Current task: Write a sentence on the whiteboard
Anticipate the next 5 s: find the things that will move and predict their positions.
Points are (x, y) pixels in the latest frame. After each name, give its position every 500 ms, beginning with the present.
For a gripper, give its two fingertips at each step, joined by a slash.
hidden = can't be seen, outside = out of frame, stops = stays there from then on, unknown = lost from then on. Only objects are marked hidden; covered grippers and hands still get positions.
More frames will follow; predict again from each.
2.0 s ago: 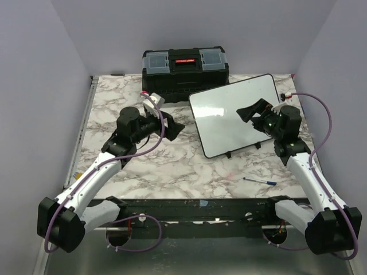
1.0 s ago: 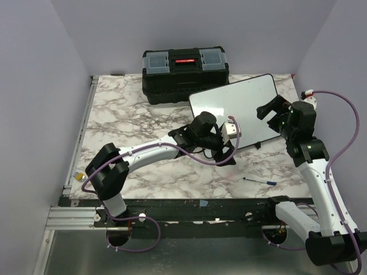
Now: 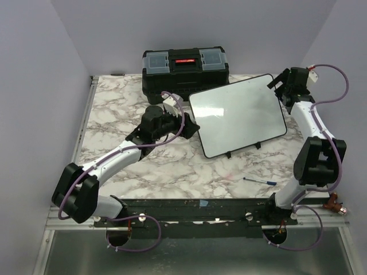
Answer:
black-framed whiteboard: (238, 115) (237, 115) (236, 116) (236, 116) (235, 116) (231, 117) (227, 118) stops
robot's left gripper: (187, 120)/(200, 126) (186, 118)/(198, 122) (193, 115)/(201, 117) (190, 116)/(199, 119) (199, 117)/(200, 118) (196, 120)/(196, 120) (191, 124)/(192, 124) stops
robot's right gripper: (272, 85)/(286, 99) (278, 90)/(289, 104) (275, 94)/(285, 108) (273, 97)/(282, 111) (273, 98)/(282, 112) (270, 108)/(277, 121) (252, 122)/(262, 136) (253, 137)/(258, 142) (251, 132)/(260, 141) (257, 133)/(264, 142) (258, 137)/(261, 140)

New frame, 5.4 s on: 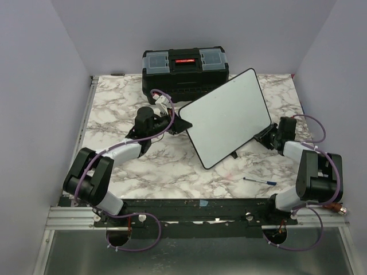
black-framed whiteboard: (226, 117) (215, 118) (206, 122) (202, 124) (200, 125) (196, 128) (195, 130) (198, 130) (212, 133) stops
robot's left gripper: (191, 124)/(192, 124) (184, 127)/(185, 127) (173, 135)/(174, 135) (170, 139)/(171, 139) (168, 139)/(169, 140) (160, 146)/(164, 146) (154, 151)/(164, 152) (149, 146)/(163, 149) (170, 145)/(184, 153) (162, 143)/(178, 150) (166, 147)/(182, 157)
robot's right gripper: (255, 137)/(258, 140) (233, 143)/(236, 145) (224, 146)/(227, 149) (221, 145)/(231, 151) (228, 146)/(242, 154) (228, 145)/(242, 153) (228, 145)/(243, 153) (231, 133)/(247, 141) (237, 110)/(255, 118) (233, 124)/(251, 131) (232, 125)/(250, 131)

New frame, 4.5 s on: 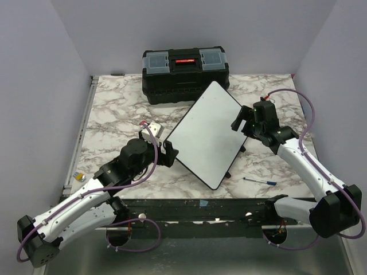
marker with blue cap: (260, 181) (260, 181) (260, 181) (260, 181) (260, 181) (260, 181) (260, 181) hidden hidden (207, 136) (209, 137)
robot's left gripper: (161, 144)/(178, 151) (169, 147)/(184, 157) (211, 158)/(218, 174) (243, 162)/(245, 176) (250, 173)/(250, 184) (255, 176)/(254, 184) (254, 181)/(254, 182) (248, 163)/(248, 164) (208, 147)/(208, 147) (196, 140)/(196, 141) (202, 136)/(202, 137)
robot's right gripper: (233, 124)/(250, 131) (232, 123)/(250, 130) (241, 90)/(259, 98) (247, 82)/(266, 90) (250, 78)/(269, 86) (249, 78)/(268, 86) (247, 79)/(267, 87) (238, 81)/(257, 87) (222, 97)/(238, 98) (206, 125)/(213, 126) (202, 133)/(206, 134)

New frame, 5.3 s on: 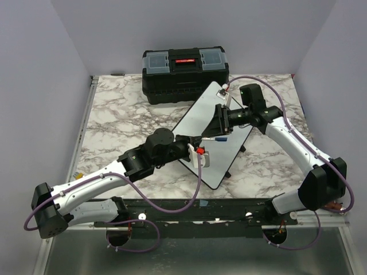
marker with blue cap: (210, 139) (209, 140) (208, 139) (208, 133) (208, 127) (211, 107) (219, 97) (224, 95) (224, 94) (224, 93) (217, 95)
robot's left gripper: (201, 138)/(201, 139) (197, 136)/(197, 137) (200, 138)/(200, 139) (201, 134)/(200, 141) (186, 108)/(197, 131) (169, 93)/(191, 110) (191, 100)/(200, 111) (208, 110)/(212, 118) (222, 109)/(225, 116) (228, 114)/(228, 114) (218, 115)/(219, 117)
robot's right gripper: (202, 135)/(205, 136) (201, 138)/(204, 139) (199, 143)/(201, 144) (199, 145)/(199, 145) (202, 129)/(202, 129) (203, 106)/(203, 106) (212, 92)/(212, 91) (218, 92)/(218, 92) (216, 91)/(216, 91) (216, 91)/(216, 91) (213, 93)/(212, 87)

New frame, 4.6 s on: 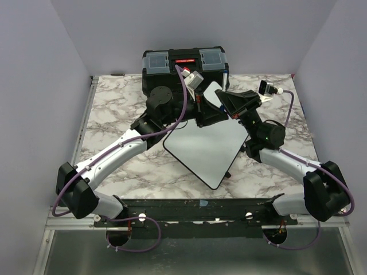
marker with blue cap: (224, 93) (215, 95) (205, 98) hidden hidden hidden hidden hidden hidden hidden (220, 107)
robot's left gripper: (227, 114)/(228, 115) (213, 115)/(214, 116) (197, 113)/(198, 115) (189, 109)/(189, 112) (191, 108)/(192, 111) (191, 108)/(191, 111) (190, 110)/(191, 112) (190, 110)/(190, 113) (189, 112)/(189, 114) (188, 112)/(188, 115) (179, 98)/(191, 118)
robot's right gripper: (216, 91)/(216, 91) (210, 89)/(213, 82) (204, 94)/(215, 90) (202, 107)/(211, 103) (200, 113)/(208, 111) (199, 116)/(204, 116) (199, 116)/(203, 116) (199, 116)/(202, 116) (199, 115)/(201, 115) (199, 115)/(200, 115) (218, 105)/(219, 105)

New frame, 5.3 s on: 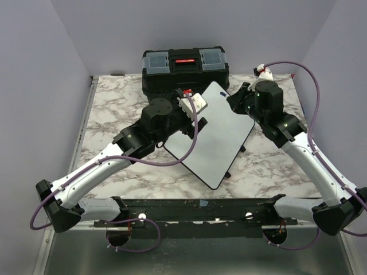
black-framed whiteboard: (210, 135) (210, 135) (210, 135) (210, 132) (209, 127) stops
marker with blue cap: (234, 101) (248, 90) (249, 89) (250, 88) (251, 88) (249, 90) (244, 93) (228, 95) (209, 100) (204, 103) (204, 105)
robot's left gripper: (192, 103)/(206, 121) (227, 152)/(231, 157) (238, 167)/(240, 170) (231, 172)/(233, 174) (215, 165)/(217, 167) (210, 167)/(214, 171) (213, 151)/(226, 164) (189, 124)/(203, 131) (185, 103)/(193, 109) (191, 98)/(194, 102) (193, 99)/(193, 100)
robot's right gripper: (230, 98)/(231, 98) (244, 86)/(246, 86) (246, 85)/(247, 86) (246, 84)/(248, 84) (246, 84)/(248, 84) (246, 86)/(248, 86) (239, 89)/(241, 89) (225, 94)/(226, 94) (207, 102)/(208, 101) (204, 104)/(204, 104) (203, 106)/(203, 105)

